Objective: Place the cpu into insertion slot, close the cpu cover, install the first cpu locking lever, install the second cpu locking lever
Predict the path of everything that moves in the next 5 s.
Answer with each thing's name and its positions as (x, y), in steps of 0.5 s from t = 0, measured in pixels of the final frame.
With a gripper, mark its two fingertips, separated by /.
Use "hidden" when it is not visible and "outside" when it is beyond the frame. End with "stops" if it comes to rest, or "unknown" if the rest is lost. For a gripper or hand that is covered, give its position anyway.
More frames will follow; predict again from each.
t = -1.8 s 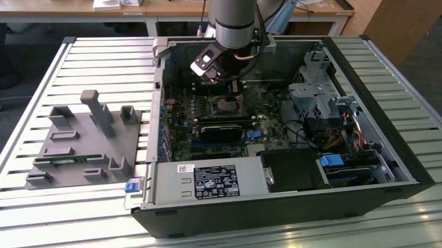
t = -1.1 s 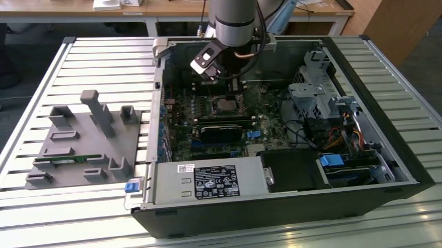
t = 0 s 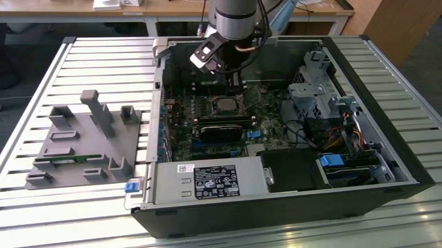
gripper: (231, 99)/(231, 99) (231, 95)/(231, 95) (231, 90)/(231, 89) (232, 91)/(232, 91) (234, 93)/(234, 93) (240, 92)/(240, 92) (243, 91)/(243, 91) (247, 91)/(247, 91) (250, 92)/(250, 92) (252, 92)/(252, 92) (254, 92)/(254, 92)

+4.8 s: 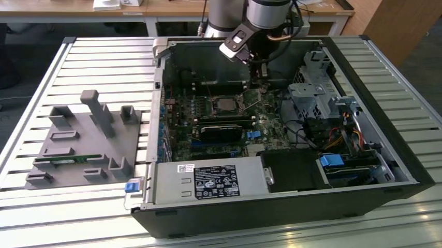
gripper: (253, 92)/(253, 92) (255, 92)/(255, 92) (257, 93)/(257, 92) (259, 93)/(259, 93) (261, 93)/(261, 93) (263, 93)/(263, 93) stops

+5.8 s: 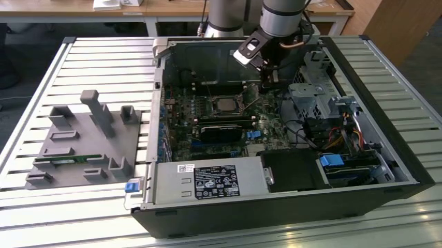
gripper: (262, 96)/(262, 95) (261, 96)/(261, 95) (260, 96)/(260, 96) (260, 96)/(260, 96) (259, 96)/(259, 96) (257, 96)/(257, 96) (256, 96)/(256, 96) (255, 96)/(255, 96) (254, 96)/(254, 96) stops

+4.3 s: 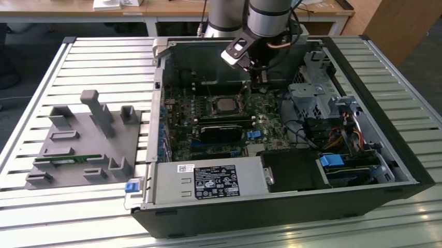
metal CPU locking lever: (247, 96) (246, 96) (245, 96) (244, 96) (242, 95) (242, 95) (233, 99) (227, 103) stops
gripper: (253, 96)/(253, 96) (252, 96)/(252, 96) (251, 96)/(251, 96) (249, 96)/(249, 96) (248, 96)/(248, 96) (247, 97)/(247, 96) (244, 97)/(244, 97) (242, 97)/(242, 97) (240, 99)/(240, 99) (237, 101)/(237, 101) (234, 101)/(234, 101)

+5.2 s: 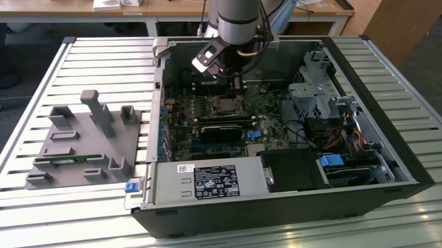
gripper: (231, 102)/(231, 101) (227, 103)/(227, 103) (226, 105)/(226, 105) (223, 106)/(223, 106) stops

